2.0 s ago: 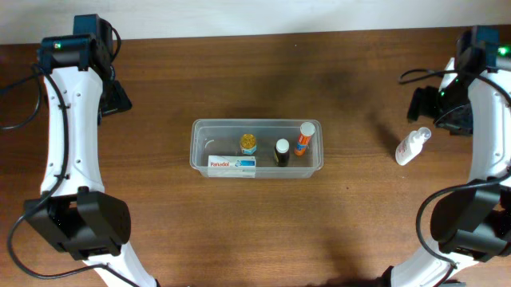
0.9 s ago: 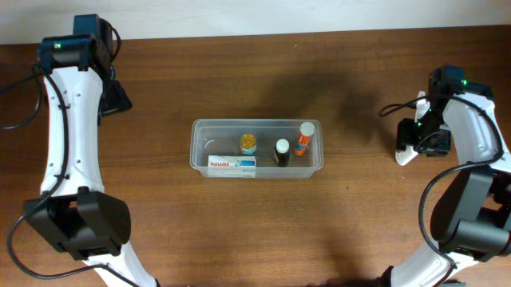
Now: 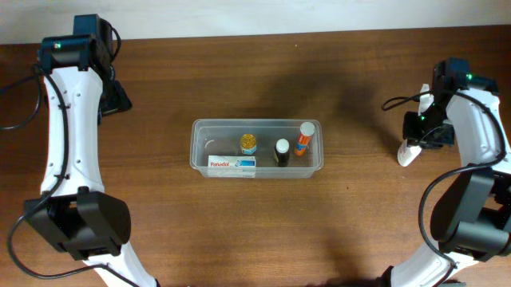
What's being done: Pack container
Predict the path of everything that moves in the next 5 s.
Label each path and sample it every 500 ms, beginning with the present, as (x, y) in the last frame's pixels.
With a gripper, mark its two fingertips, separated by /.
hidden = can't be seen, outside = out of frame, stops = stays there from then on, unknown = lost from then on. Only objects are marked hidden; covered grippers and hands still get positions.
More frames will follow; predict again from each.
white squeeze bottle: (413, 147) (412, 127) (363, 133) (332, 141) (318, 146) (311, 151) (309, 154) (300, 154) (294, 154) (289, 153) (283, 152)
dark bottle with white cap: (282, 153) (282, 153) (282, 153) (282, 153) (282, 153) (282, 153) (282, 153) (282, 153) (273, 155) (262, 158) (252, 161)
robot's right gripper: (408, 144)/(418, 146) (407, 122)/(417, 123) (358, 129)/(368, 129) (324, 138)/(335, 137) (311, 142)/(321, 142) (307, 148)/(317, 147) (305, 154)/(315, 153) (296, 151)/(306, 150) (293, 152)/(304, 151) (294, 154)/(306, 153) (293, 155)/(308, 153)

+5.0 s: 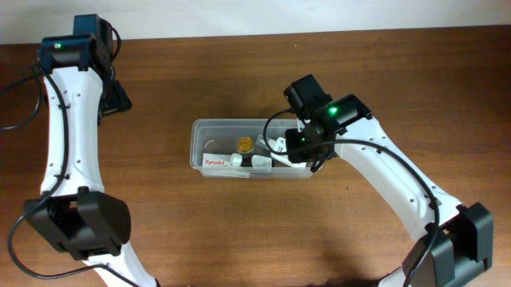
white squeeze bottle: (283, 152) (284, 152) (285, 153) (286, 153) (286, 153) (286, 153) (285, 151) (282, 147) (278, 145) (274, 143) (274, 143)
Panadol box: (226, 165) (226, 165) (226, 165) (226, 165) (226, 165) (226, 165) (226, 164) (226, 165) (224, 174) (223, 180) (224, 181)
small gold-lidded jar: (245, 147) (245, 147) (245, 147) (245, 147) (245, 147) (245, 147) (245, 145) (244, 143) (240, 148) (236, 153) (236, 155)
orange tube with white cap: hidden hidden hidden hidden hidden (308, 134) (308, 134) hidden (296, 114) (290, 112) hidden
robot's right gripper: (293, 155)/(308, 153) (290, 155)/(310, 153) (286, 157)/(305, 153) (254, 156)/(270, 145) (262, 142)/(279, 129) (269, 139)/(282, 128) (265, 148)/(277, 138) (260, 145)/(277, 129) (253, 151)/(269, 128) (253, 152)/(268, 128) (255, 130)/(276, 109)

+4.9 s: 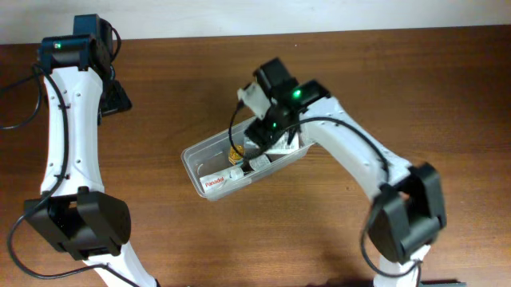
white squeeze bottle: (274, 143) (274, 143) (274, 143) (274, 143) (274, 143) (274, 143) (276, 147) (280, 156) (282, 161) stops
clear plastic container: (249, 150) (249, 150) (249, 150) (249, 150) (249, 150) (249, 150) (252, 152) (255, 159) (255, 163) stops
small gold-lidded jar: (236, 155) (236, 155) (236, 155) (236, 155) (236, 155) (236, 155) (239, 156) (241, 161) stops
dark bottle with white cap: (250, 167) (250, 167) (250, 167) (250, 167) (250, 167) (250, 167) (252, 169) (253, 176) stops
orange tube with white cap: hidden (288, 114) (288, 114) (288, 114) (288, 114) (288, 115) (293, 118) (299, 128) (300, 135) (288, 142) hidden
robot's right gripper: (252, 138)/(273, 115) (286, 115)/(319, 96) (377, 182)/(415, 161) (324, 137)/(324, 137) (306, 136)/(306, 136) (298, 134)/(298, 133) (307, 145)/(308, 145) (309, 164)/(309, 164) (311, 172)/(311, 172) (295, 176)/(295, 176) (297, 177)/(297, 176)

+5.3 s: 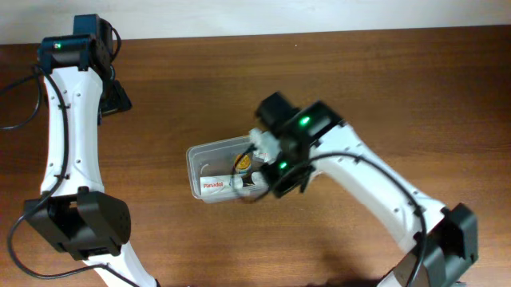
Panadol box: (224, 187) hidden hidden hidden hidden hidden (219, 171) stops
small gold-lidded jar: (242, 164) hidden hidden hidden hidden hidden (240, 153) stops
dark bottle with white cap: (252, 179) hidden hidden hidden hidden hidden (247, 169) stops
robot's right gripper: (273, 191)/(273, 191) (233, 215)/(233, 215) (213, 219)/(213, 218) (204, 213)/(204, 213) (208, 195)/(208, 195) (211, 187)/(211, 187) (226, 189)/(242, 152) (326, 263)/(346, 196) outside/(421, 269) outside/(408, 264) (342, 262)/(376, 216)

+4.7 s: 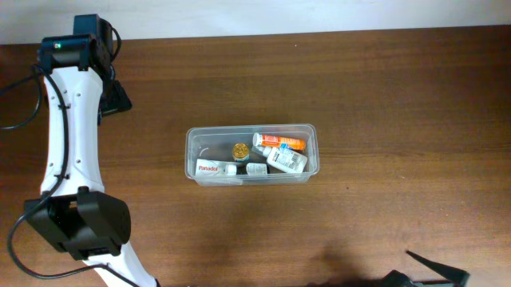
robot's left gripper: (66, 125)/(111, 113) (66, 125)/(111, 113) (66, 125)/(111, 113) (66, 125)/(111, 113) (66, 125)/(111, 113) (66, 125)/(111, 113) (66, 125)/(111, 113) (66, 125)/(111, 113) (21, 131)/(79, 104) outside outside
robot's right gripper: outside/(401, 257) (323, 224)/(357, 186) (319, 200)/(356, 170) (322, 192)/(360, 166) (320, 198)/(353, 171) stops

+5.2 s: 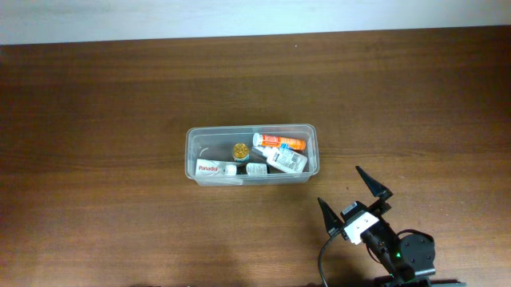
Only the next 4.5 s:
robot's left gripper: outside outside (13, 269)/(70, 249) (93, 180)/(137, 170) (117, 181)/(154, 173) (114, 188)/(155, 177) (123, 189)/(165, 182) stops

